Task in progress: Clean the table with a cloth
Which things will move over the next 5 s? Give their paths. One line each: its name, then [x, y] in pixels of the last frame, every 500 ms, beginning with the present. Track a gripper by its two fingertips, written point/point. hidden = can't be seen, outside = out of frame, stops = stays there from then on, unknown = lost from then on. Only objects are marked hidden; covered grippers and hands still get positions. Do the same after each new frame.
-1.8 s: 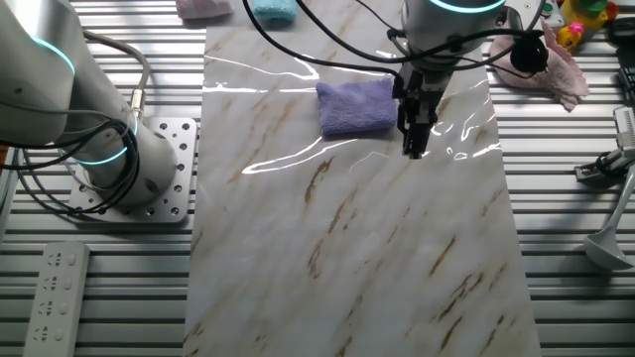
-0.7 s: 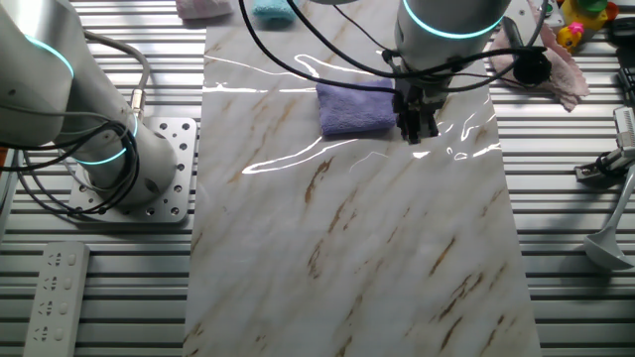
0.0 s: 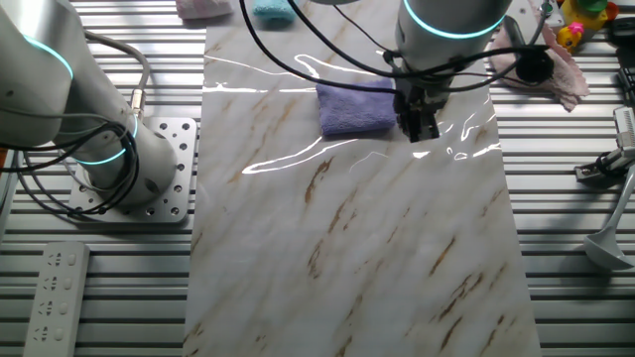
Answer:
gripper: [406, 127]/[406, 127] [417, 133]/[417, 133] [430, 151]/[430, 151] [426, 162]/[426, 162] [426, 162]/[426, 162] [428, 163]/[428, 163] [426, 164]/[426, 164] [415, 146]/[415, 146] [407, 129]/[407, 129] [406, 129]/[406, 129] [398, 126]/[398, 126]

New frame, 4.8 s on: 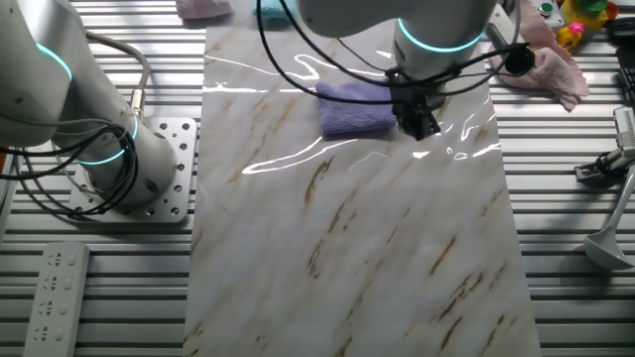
purple cloth: [357, 107] [357, 107] [357, 107] [357, 107] [357, 107] [357, 108] [357, 109] [358, 113] [358, 126] [357, 128] [358, 134]
gripper: [405, 128]/[405, 128] [372, 119]/[375, 125] [357, 109]/[365, 125] [356, 108]/[364, 125] [360, 110]/[366, 127] [362, 110]/[368, 128] [362, 113]/[368, 129] [366, 123]/[366, 124] [369, 134]/[370, 135] stops

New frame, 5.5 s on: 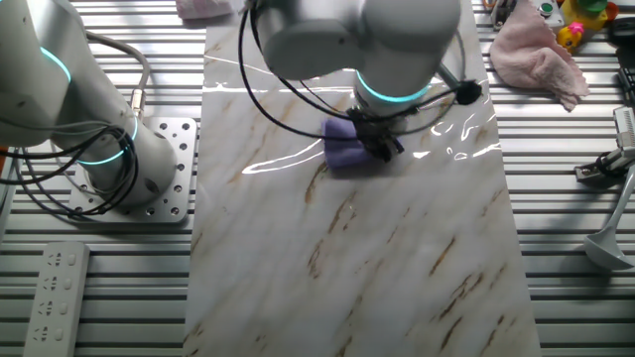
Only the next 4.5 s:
purple cloth: [358, 141] [360, 159] [360, 165] [360, 167] [360, 173] [361, 189] [361, 192] [362, 200] [362, 209] [362, 215]
gripper: [371, 151]/[372, 152] [374, 168]/[374, 169] [374, 172]/[375, 172] [374, 171]/[375, 172] [375, 186]/[375, 186] [375, 199]/[375, 200] [376, 200]/[376, 200] [376, 204]/[377, 205] [378, 223]/[379, 224] [378, 222]/[379, 223]

